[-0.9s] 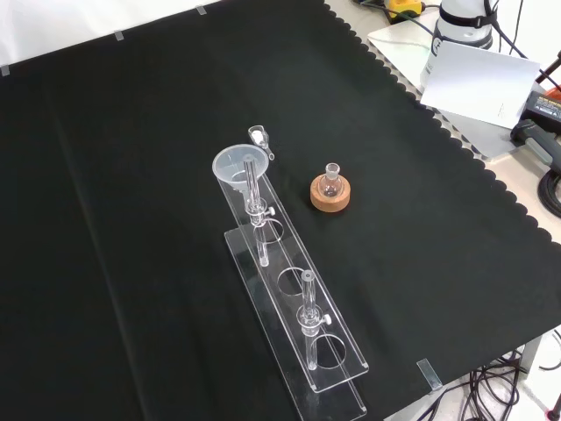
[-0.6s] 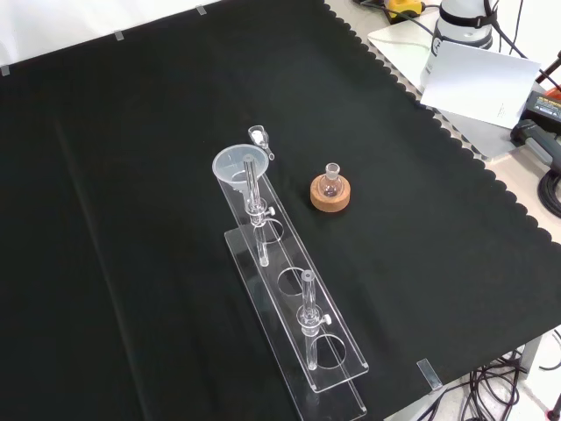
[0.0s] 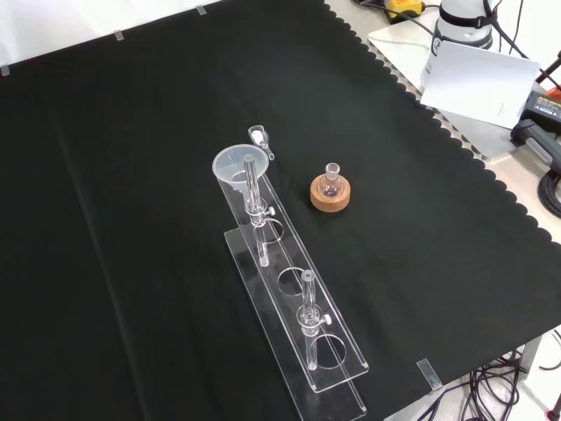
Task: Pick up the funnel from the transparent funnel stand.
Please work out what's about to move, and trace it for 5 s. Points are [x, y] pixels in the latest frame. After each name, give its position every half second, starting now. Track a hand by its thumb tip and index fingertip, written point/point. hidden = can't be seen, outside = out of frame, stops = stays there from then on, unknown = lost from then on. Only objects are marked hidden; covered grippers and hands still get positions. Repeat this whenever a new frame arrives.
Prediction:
white five-fingered robot hand: outside outside [335, 11]/[231, 0] [324, 48]/[222, 32] [314, 88]/[215, 82] [313, 119]/[216, 119] [303, 141]/[207, 149] [296, 155]/[200, 168] [292, 158]/[195, 170] [291, 164]/[193, 175] [289, 170]/[192, 180]

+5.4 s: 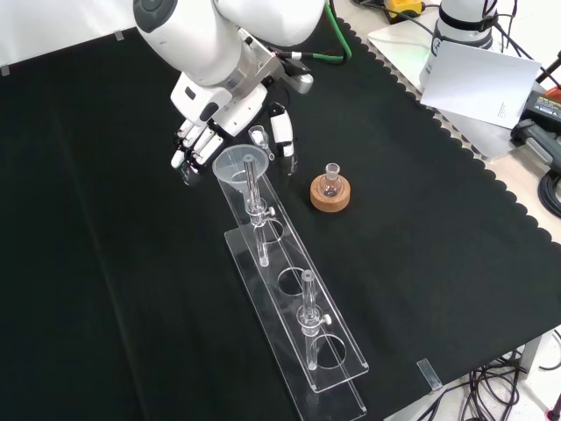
translucent plastic funnel: [241, 170] [241, 170] [241, 170] [241, 170] [242, 169] [245, 163] [248, 156] [245, 138] [245, 117] [249, 100] [252, 94]
white five-fingered robot hand: [288, 175]/[191, 183] [285, 174]/[191, 183] [281, 173]/[191, 185] [281, 173]/[197, 187] [281, 173]/[204, 184] [284, 168]/[211, 177] [288, 163]/[218, 168] [285, 146]/[213, 148] [286, 124]/[212, 127] [291, 107]/[216, 110] [294, 100]/[218, 103]

